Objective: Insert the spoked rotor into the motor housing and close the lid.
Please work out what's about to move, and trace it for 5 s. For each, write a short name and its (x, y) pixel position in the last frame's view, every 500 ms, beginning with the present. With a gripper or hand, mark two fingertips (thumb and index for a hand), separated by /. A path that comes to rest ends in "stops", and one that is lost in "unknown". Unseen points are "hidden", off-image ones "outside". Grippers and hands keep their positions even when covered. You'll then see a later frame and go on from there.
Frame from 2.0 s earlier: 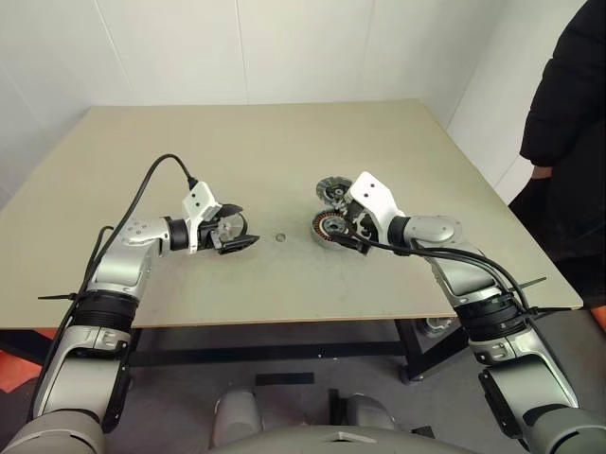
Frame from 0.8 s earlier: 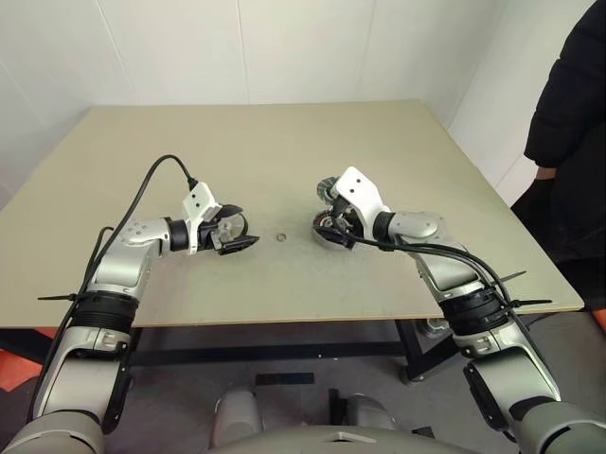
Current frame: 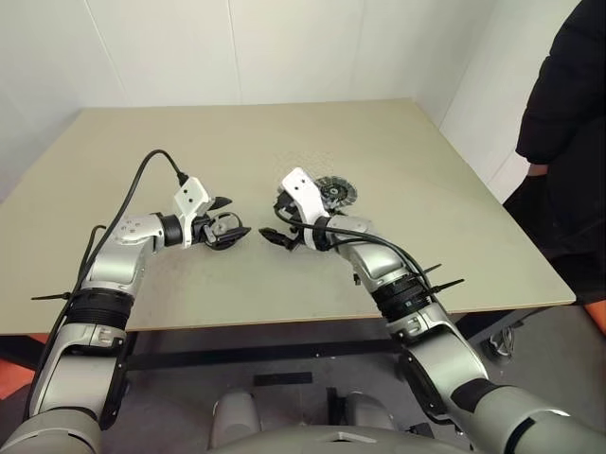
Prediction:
small metal ring: hidden (276, 238) (276, 238) hidden hidden (333, 220) (336, 220) hidden hidden hidden hidden
round dark motor lid: (334, 191) (334, 191) (329, 191) (328, 185) (327, 180) (333, 192) stops
right gripper: (259, 231)/(279, 203) (260, 249)/(279, 219) (263, 243)/(274, 225) (277, 232)/(283, 223) (291, 219)/(295, 213) (331, 219)/(336, 215) (343, 220)/(347, 215) (330, 218)/(334, 213) (331, 219)/(335, 214) (327, 225)/(331, 219) (326, 223)/(331, 218)

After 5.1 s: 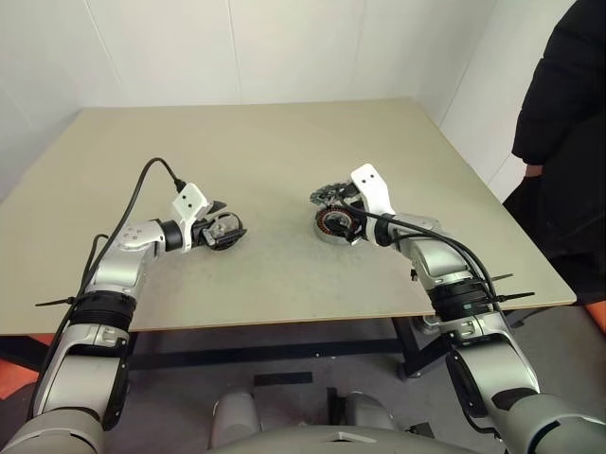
right gripper: (326, 222)/(330, 218) (332, 219)/(335, 214) (335, 217)/(339, 212) (333, 219)/(337, 215) (337, 216)/(340, 211) (336, 214)/(340, 209) (342, 207)/(346, 202) (343, 209)/(347, 204) (342, 206)/(346, 201) (341, 213)/(345, 208) (331, 212)/(335, 207)

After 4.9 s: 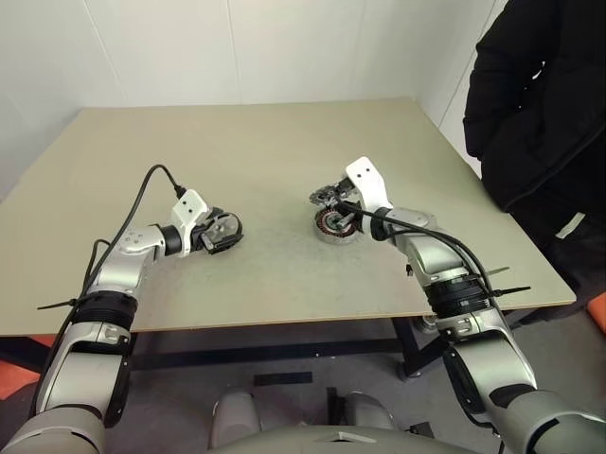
motor housing with copper coils: (336, 225) (336, 225) (336, 225) (336, 225) (336, 225) (336, 225) (337, 225) (339, 225) (332, 228) (315, 232) (308, 235)
round dark motor lid: (333, 194) (333, 194) (333, 194) (333, 194) (333, 194) (333, 194) (333, 194) (342, 198) (338, 193) (321, 195) (315, 198)
left gripper: (243, 236)/(223, 211) (243, 236)/(223, 212) (243, 237)/(223, 213) (244, 238)/(224, 214) (245, 239)/(225, 215) (246, 239)/(226, 216) (245, 242)/(224, 218) (244, 244)/(223, 220) (241, 245)/(220, 223) stops
right gripper: (333, 206)/(337, 201) (331, 215)/(335, 211) (331, 220)/(334, 215) (333, 220)/(337, 215) (336, 224)/(339, 219) (342, 231)/(345, 224) (347, 236)/(348, 224) (348, 240)/(346, 210) (330, 244)/(334, 210) (307, 246)/(316, 214) (294, 246)/(305, 216)

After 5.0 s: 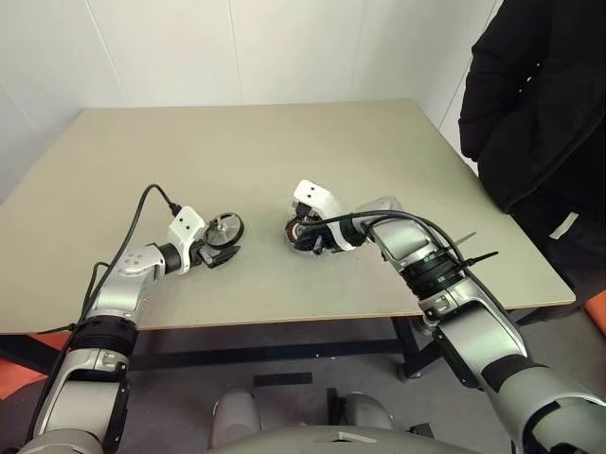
small metal ring: hidden hidden (308, 231) (304, 232) (313, 232) (319, 233) stops
motor housing with copper coils: (308, 235) (307, 236) (309, 236) (305, 236) (313, 236) (319, 236) stops
round dark motor lid: (315, 198) (314, 201) hidden (313, 203) (322, 204) (328, 205) stops
spoked rotor: (223, 231) (223, 226) (224, 226) (227, 228) (236, 226) (243, 224) (244, 223) (243, 223) (243, 222) (245, 222) (261, 223)
left gripper: (240, 247)/(219, 225) (220, 238)/(198, 219) (232, 231)/(216, 223) (211, 221)/(207, 227) (223, 217)/(220, 222) (240, 218)/(234, 225) (252, 223)/(246, 230) (251, 222)/(246, 229) (250, 221)/(245, 228) (249, 221)/(245, 228) (261, 224)/(257, 230)
right gripper: (294, 246)/(305, 216) (269, 230)/(282, 207) (267, 207)/(287, 189) (277, 198)/(298, 183) (279, 195)/(300, 180) (280, 192)/(302, 177) (283, 189)/(305, 175) (295, 199)/(315, 184) (322, 207)/(342, 190) (358, 191)/(384, 174) (386, 240)/(408, 221)

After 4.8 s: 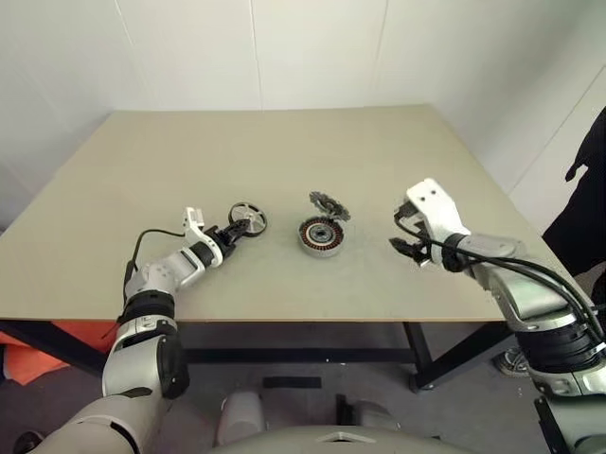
spoked rotor: (248, 219) (279, 229) (314, 225) (324, 229) (329, 232) (323, 236) (310, 240) (310, 238) (309, 236) stops
left gripper: (249, 220)/(245, 227) (278, 229)/(274, 236) (312, 225)/(307, 233) (323, 229)/(317, 236) (331, 227)/(321, 239) (321, 221)/(308, 238) (298, 226)/(293, 234) (298, 227)/(292, 233) (297, 228)/(292, 233) (293, 227)/(288, 231) (290, 227)/(285, 232)
right gripper: (388, 239)/(409, 219) (383, 242)/(405, 223) (376, 244)/(399, 226) (378, 242)/(401, 224) (379, 239)/(402, 222) (377, 237)/(401, 221) (377, 239)/(401, 223) (384, 247)/(408, 232) (391, 258)/(412, 240) (360, 238)/(373, 217) (317, 233)/(323, 207)
human hand: outside outside outside outside outside outside outside outside outside (584, 144)/(569, 153) (560, 133)/(544, 142)

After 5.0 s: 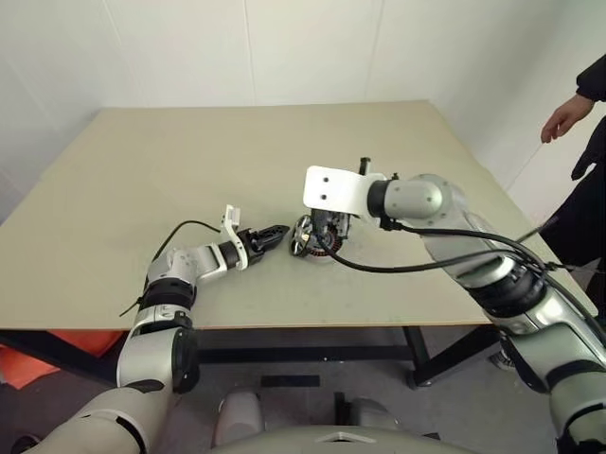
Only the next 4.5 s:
spoked rotor: (304, 236) (303, 236) (308, 237) (314, 236) (319, 234) stops
left gripper: (290, 227)/(285, 232) (286, 228)/(281, 233) (284, 228)/(280, 232) (284, 228)/(280, 232) (285, 228)/(281, 232) (284, 228)/(280, 232) (281, 229)/(277, 232) (277, 229)/(274, 233) (274, 228)/(270, 232) (271, 227)/(268, 232)
right gripper: (317, 233)/(323, 207) (294, 249)/(296, 219) (303, 251)/(304, 223) (312, 251)/(313, 224) (325, 248)/(327, 220) (335, 243)/(337, 221) (344, 231)/(348, 224) (352, 219)/(358, 228) (337, 217)/(347, 233) (324, 220)/(340, 243)
human hand: (560, 133)/(544, 142) (562, 161)/(551, 166) (560, 162)/(550, 168) (550, 169)/(537, 176) (542, 173)/(529, 179) (541, 172)/(529, 177) (538, 169)/(525, 174) (535, 166)/(522, 171) (551, 96)/(547, 102) (571, 24)/(576, 30)

